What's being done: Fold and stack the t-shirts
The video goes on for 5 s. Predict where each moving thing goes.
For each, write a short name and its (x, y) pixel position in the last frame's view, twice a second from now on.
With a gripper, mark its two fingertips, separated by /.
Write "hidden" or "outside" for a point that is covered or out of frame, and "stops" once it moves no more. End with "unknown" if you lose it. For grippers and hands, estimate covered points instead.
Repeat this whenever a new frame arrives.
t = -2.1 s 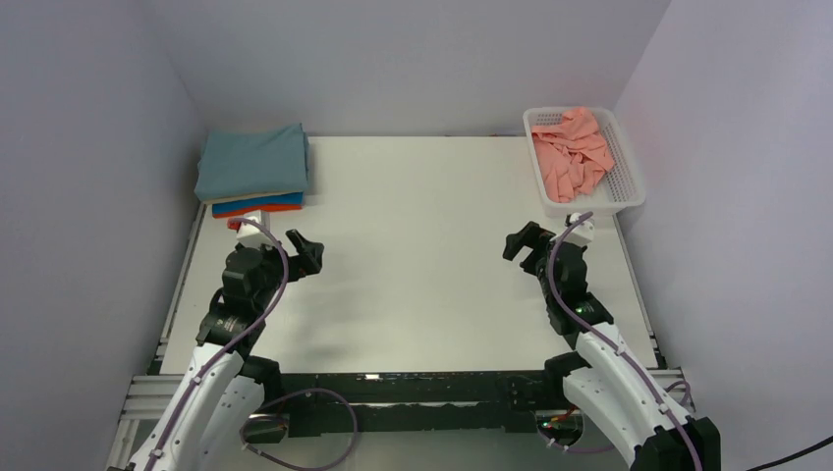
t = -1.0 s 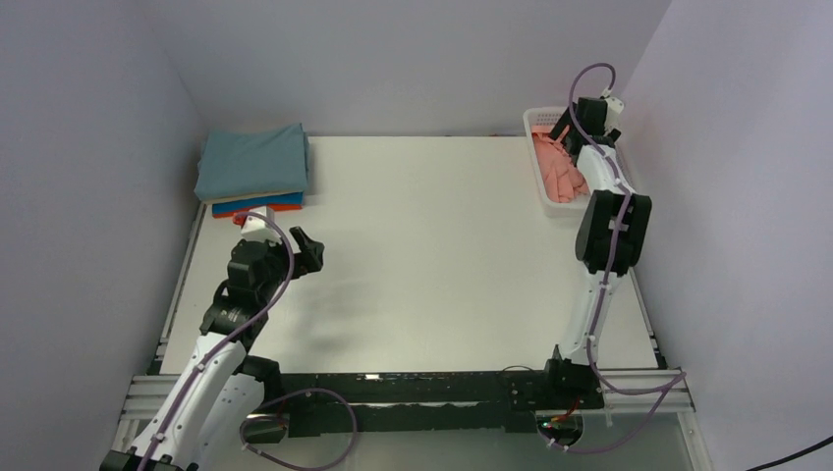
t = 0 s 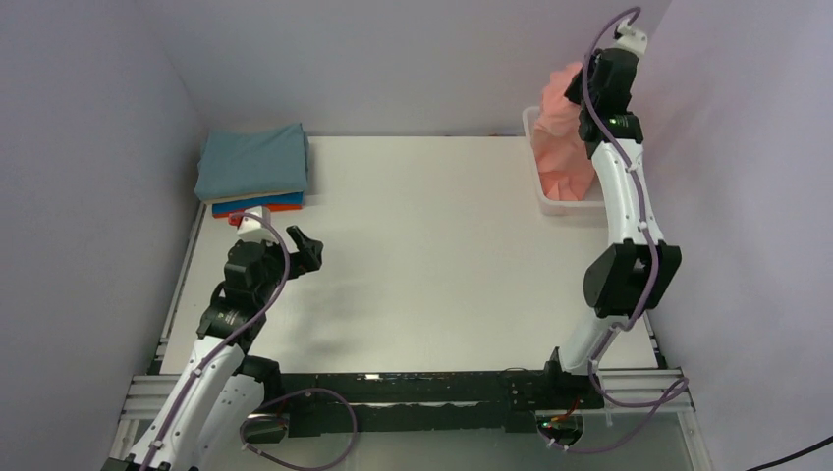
salmon pink t-shirt: (568, 135) (463, 125) (377, 208) (393, 260) (393, 260) (393, 260) (393, 258) (388, 220) (358, 215) (387, 254) (418, 286)
robot's left gripper: (286, 250)/(320, 242) (286, 252)/(319, 243) (278, 266)/(310, 249) (298, 284)/(329, 268) (331, 288)/(335, 286) (332, 269)/(332, 269) (330, 261)/(330, 261) (275, 179)/(275, 179) (153, 177)/(153, 177) (216, 133)/(216, 133) (263, 226)/(295, 209)
robot's right gripper: (574, 80)/(575, 80) (445, 41)/(446, 41) (458, 170)/(468, 168) (493, 226)/(530, 229) (469, 236)/(505, 233) (464, 259)/(486, 253) (478, 252)/(479, 252) (493, 180)/(494, 180) (562, 132)/(563, 132) (518, 111)/(519, 111) (466, 200)/(501, 204)

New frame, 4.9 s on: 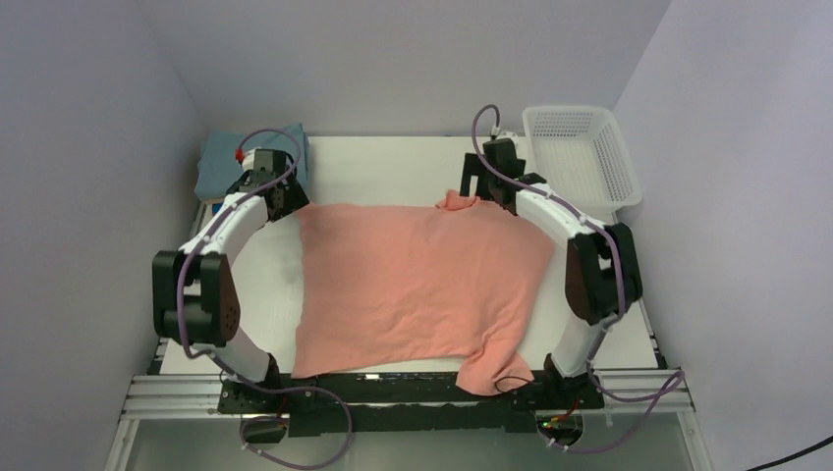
salmon pink t-shirt: (418, 286) (417, 283) (416, 282) (416, 282) (415, 281) (413, 281) (413, 279) (413, 278) (406, 263) stops
robot's left gripper: (264, 220)/(296, 203) (289, 221)/(320, 205) (322, 256)/(352, 244) (319, 256)/(349, 243) (315, 256)/(345, 242) (313, 256)/(343, 242) (309, 257)/(340, 243) (309, 252)/(339, 237) (301, 238)/(330, 222) (300, 235)/(333, 220) (312, 257)/(344, 244)
robot's right gripper: (464, 187)/(499, 191) (472, 196)/(507, 202) (452, 201)/(484, 201) (445, 189)/(463, 174) (460, 187)/(460, 187) (454, 161)/(473, 154) (457, 180)/(491, 175) (458, 227)/(491, 230) (451, 205)/(481, 211) (488, 219)/(522, 230) (506, 283)/(521, 291)

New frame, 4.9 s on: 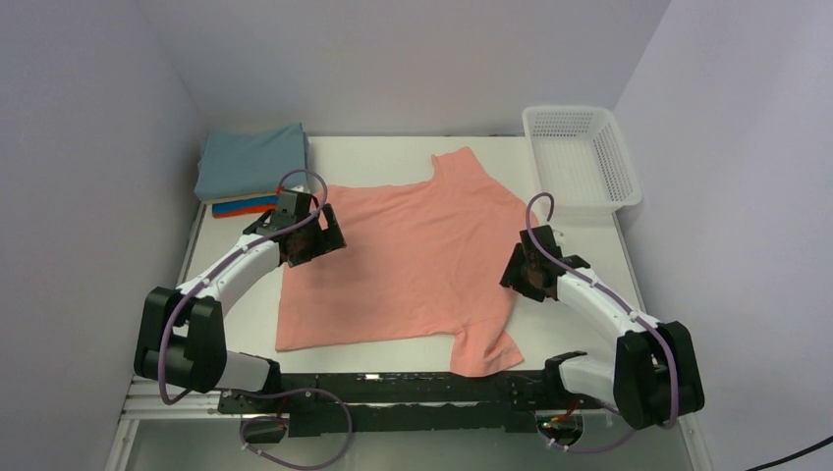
salmon pink t-shirt: (406, 263) (403, 261) (401, 259) (403, 259) (404, 259) (406, 259) (412, 270) (414, 277) (414, 277) (420, 250) (422, 243)
robot's left gripper: (312, 257)/(344, 244) (310, 257)/(343, 243) (308, 259)/(341, 245) (310, 261)/(343, 248) (315, 260)/(347, 247) (316, 263)/(348, 250) (314, 263)/(346, 250) (313, 260)/(346, 247) (324, 246)/(356, 234) (327, 221)/(356, 207) (323, 221)/(352, 207)
robot's right gripper: (505, 283)/(524, 291) (510, 283)/(510, 284) (466, 259)/(471, 260) (475, 253)/(512, 263) (512, 316)/(536, 331) (522, 323)/(522, 324) (519, 359)/(520, 360) (510, 309)/(550, 331) (484, 252)/(519, 265) (480, 210)/(510, 222) (471, 205)/(503, 213)

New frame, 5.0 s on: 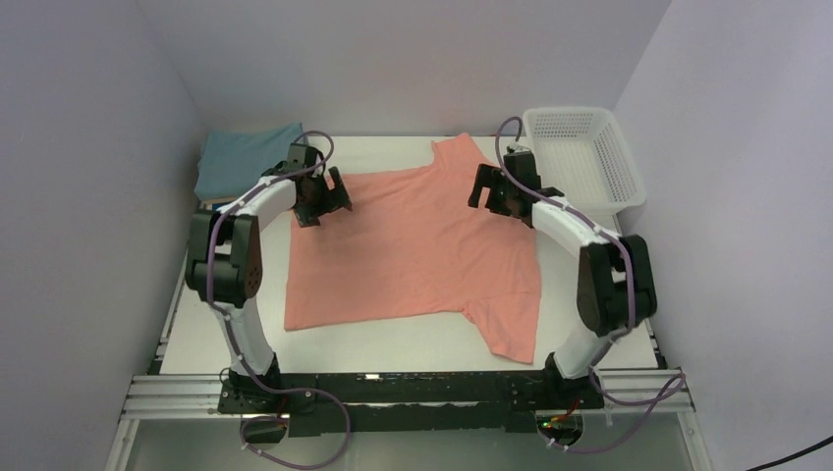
salmon pink t-shirt: (422, 243) (422, 243) (422, 243) (422, 243) (422, 243) (422, 243) (422, 246) (420, 250) (418, 242) (417, 229) (416, 227)
robot's left gripper: (322, 222)/(352, 208) (289, 289)/(322, 269) (280, 341)/(300, 322) (291, 322)/(294, 318) (291, 316)/(291, 316) (290, 319)/(290, 319) (289, 320)/(289, 320) (291, 318)/(291, 318) (291, 283)/(291, 283) (288, 266)/(288, 266) (283, 265)/(290, 256)
robot's right gripper: (470, 201)/(503, 209) (486, 218)/(519, 229) (486, 225)/(518, 238) (489, 237)/(522, 250) (482, 317)/(513, 322) (495, 356)/(514, 359) (499, 366)/(500, 366) (490, 345)/(490, 345) (493, 269)/(493, 269) (493, 233)/(493, 233) (481, 211)/(483, 211)

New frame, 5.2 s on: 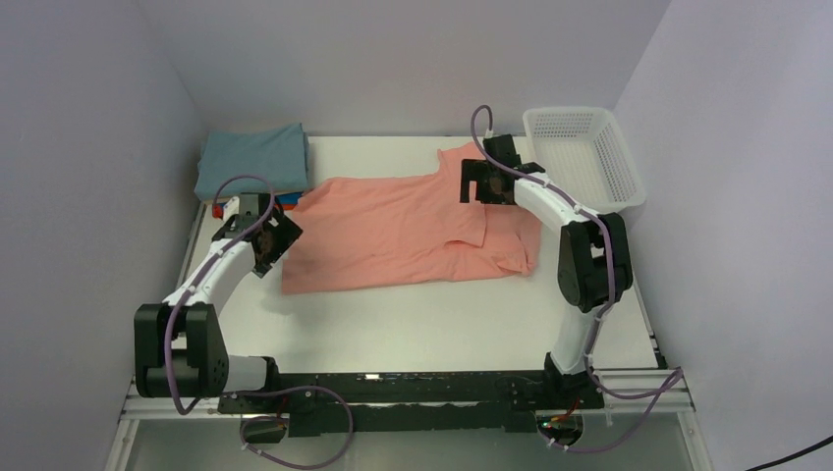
robot's left gripper: (271, 264)/(295, 237) (301, 266)/(330, 246) (301, 279)/(330, 260) (298, 280)/(328, 260) (299, 273)/(329, 254) (304, 275)/(333, 257) (304, 275)/(333, 256) (303, 273)/(332, 254) (301, 273)/(330, 253) (296, 270)/(326, 251) (315, 261)/(344, 244)
robot's right gripper: (463, 200)/(496, 201) (458, 234)/(490, 238) (446, 230)/(476, 235) (423, 193)/(449, 200) (474, 224)/(508, 232) (495, 255)/(528, 263) (522, 274)/(538, 280) (536, 265)/(537, 266) (555, 268)/(582, 268) (520, 222)/(558, 231) (456, 243)/(489, 247)

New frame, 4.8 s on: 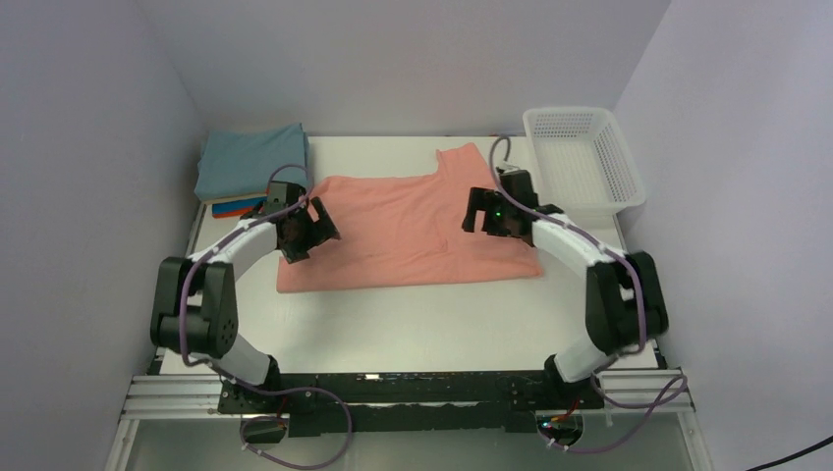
salmon pink t-shirt: (414, 228) (416, 242) (420, 273) (418, 279) stops
robot's left gripper: (310, 255)/(339, 237) (315, 274)/(344, 257) (315, 309)/(344, 291) (294, 252)/(327, 234) (275, 222)/(304, 208) (292, 227)/(311, 219) (302, 223)/(303, 222) (304, 222)/(304, 222) (303, 221)/(303, 221) (303, 221)/(303, 221) (309, 241)/(309, 241)
robot's right gripper: (464, 225)/(497, 229) (462, 259)/(495, 263) (474, 300)/(509, 305) (473, 222)/(509, 231) (476, 222)/(510, 231) (479, 220)/(513, 229) (481, 220)/(514, 229) (467, 182)/(497, 189) (463, 186)/(486, 189) (474, 194)/(476, 194) (471, 207)/(473, 207)

